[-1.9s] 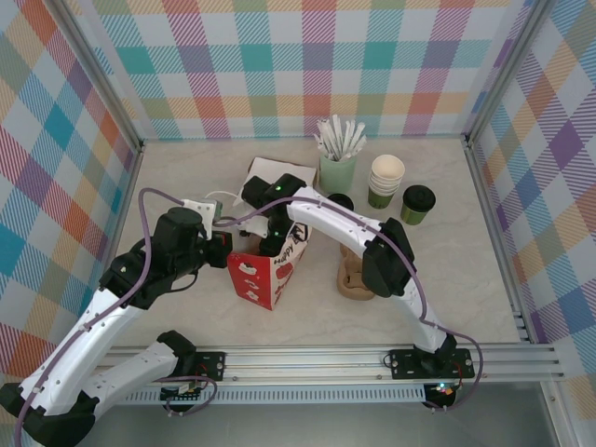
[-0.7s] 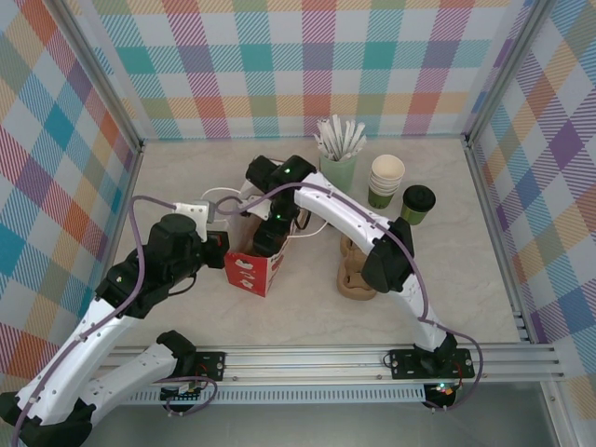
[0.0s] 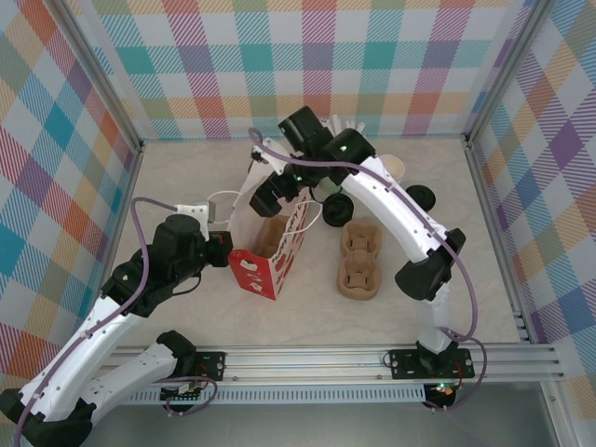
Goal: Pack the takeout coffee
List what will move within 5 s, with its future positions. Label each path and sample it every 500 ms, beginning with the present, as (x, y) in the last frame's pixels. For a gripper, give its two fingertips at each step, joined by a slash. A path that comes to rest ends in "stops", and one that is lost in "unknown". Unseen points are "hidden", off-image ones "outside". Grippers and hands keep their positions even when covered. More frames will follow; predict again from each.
red and white paper bag: (267, 237) (267, 237) (267, 237) (266, 237) (266, 237) (266, 237) (265, 239) (258, 247) (251, 255) (267, 251) (270, 241)
brown pulp cup carrier: (270, 253) (270, 253) (270, 253) (270, 253) (270, 253) (270, 253) (268, 254) (259, 260) (250, 265) (266, 261) (274, 255)
robot's left gripper: (230, 236)/(230, 236) (228, 235)/(233, 235) (215, 222)/(238, 221) (210, 201)/(241, 200) (219, 179)/(249, 188) (242, 168)/(265, 186) (262, 168)/(274, 182) (261, 182)/(261, 182) (228, 202)/(228, 202) (230, 197)/(230, 197) (215, 202)/(233, 196)
robot's right gripper: (255, 207)/(275, 181) (274, 164)/(303, 139) (347, 167)/(385, 155) (388, 210)/(426, 210) (395, 233)/(431, 237) (393, 234)/(429, 237) (391, 236)/(425, 240) (391, 237)/(425, 240) (393, 236)/(428, 241) stops

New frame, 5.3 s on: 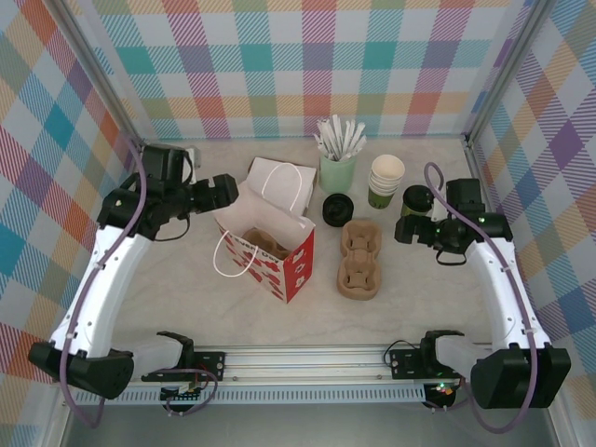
green coffee cup with black lid: (416, 205) (416, 205) (416, 205) (416, 205) (416, 205) (416, 205) (417, 204) (420, 205) (426, 209) (415, 208) (364, 190)
robot's left gripper: (198, 197)/(231, 189) (172, 203)/(208, 193) (167, 215)/(203, 206) (168, 214)/(204, 205) (171, 214)/(207, 204) (172, 213)/(208, 204) (172, 213)/(208, 204) (172, 213)/(208, 204) (175, 214)/(210, 205) (197, 212)/(229, 203) (201, 213)/(229, 204)
robot's right gripper: (401, 233)/(435, 239) (408, 234)/(442, 242) (417, 227)/(450, 238) (413, 217)/(445, 228) (402, 208)/(432, 217) (402, 200)/(432, 209) (400, 198)/(430, 205) (403, 199)/(430, 205) (413, 202)/(442, 207) (406, 205)/(437, 208) (350, 183)/(380, 178)

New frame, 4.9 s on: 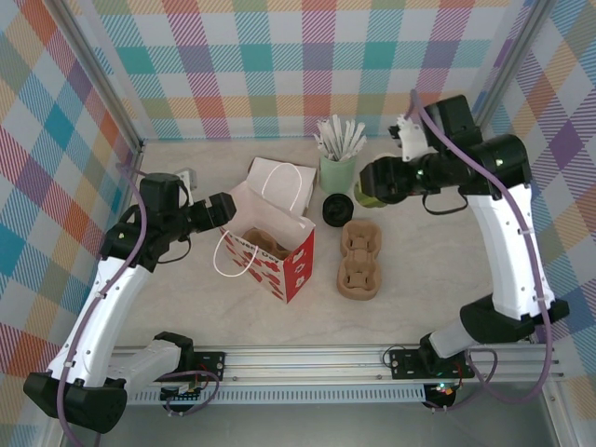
green coffee cup with black lid: (379, 187) (303, 202) (289, 215) (279, 226) (271, 233) (274, 234) (278, 238) (280, 241) (282, 244) (283, 247) (284, 249)
robot's left gripper: (200, 213)/(230, 204) (206, 217)/(228, 209) (222, 214)/(235, 209) (222, 218)/(236, 213) stops
robot's right gripper: (365, 184)/(396, 181) (291, 202)/(320, 191) (272, 220)/(299, 206) (262, 228)/(289, 215) (252, 238)/(278, 226) (258, 236)/(285, 224) (266, 239)/(292, 226) (268, 243)/(294, 228) (271, 249)/(295, 234) (270, 252)/(294, 236) (276, 258)/(296, 239)

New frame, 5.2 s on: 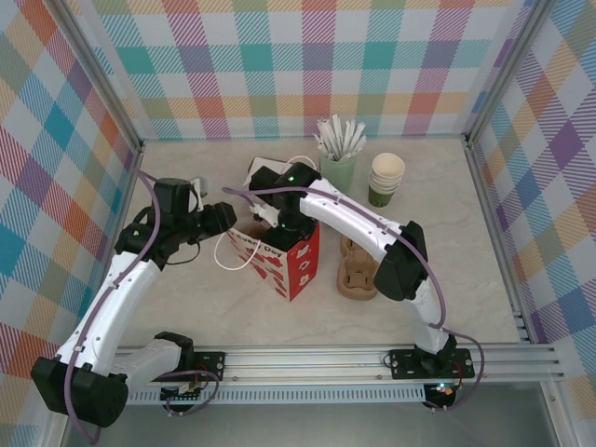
robot's right gripper: (277, 259)/(297, 239) (276, 258)/(296, 238) (275, 257)/(295, 238) (276, 259)/(296, 239) (277, 261)/(297, 242) (277, 264)/(296, 246) (277, 267)/(296, 249) stops

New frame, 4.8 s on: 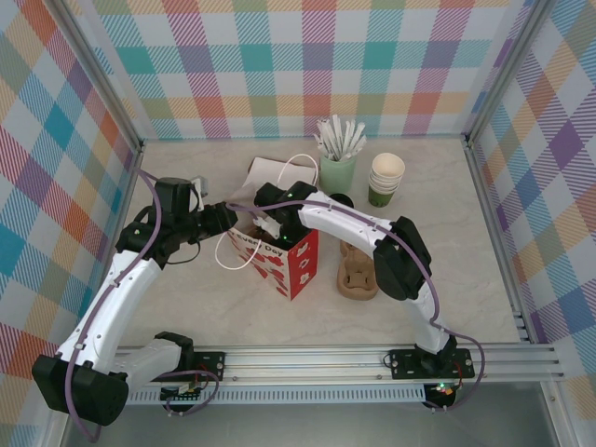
robot's left gripper: (220, 220)/(234, 215) (219, 220)/(234, 214) (219, 220)/(234, 215) (219, 221)/(234, 216) (218, 221)/(235, 215) (218, 220)/(237, 214) (212, 211)/(237, 203) (177, 211)/(208, 203) (174, 218)/(207, 210) stops
robot's right gripper: (277, 270)/(296, 252) (278, 268)/(297, 251) (276, 268)/(298, 249) (266, 250)/(292, 230) (261, 224)/(289, 203) (283, 192)/(315, 176) (339, 168)/(369, 162) (333, 150)/(356, 147) (336, 139)/(351, 137) (335, 148)/(349, 146) (337, 157)/(348, 156)

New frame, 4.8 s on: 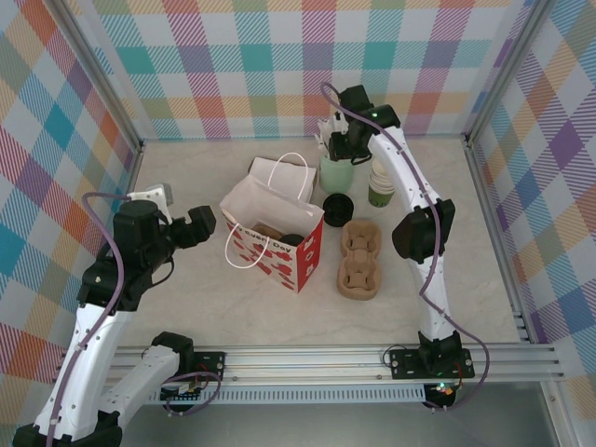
robot's right gripper: (336, 154)/(349, 153) (337, 158)/(347, 157) (337, 157)/(348, 155) (339, 154)/(347, 153) (340, 153)/(347, 152) (340, 153)/(347, 152) (342, 151)/(346, 150) (345, 147)/(347, 146) (346, 147)/(351, 145) (345, 151)/(354, 148) (345, 154)/(351, 153)

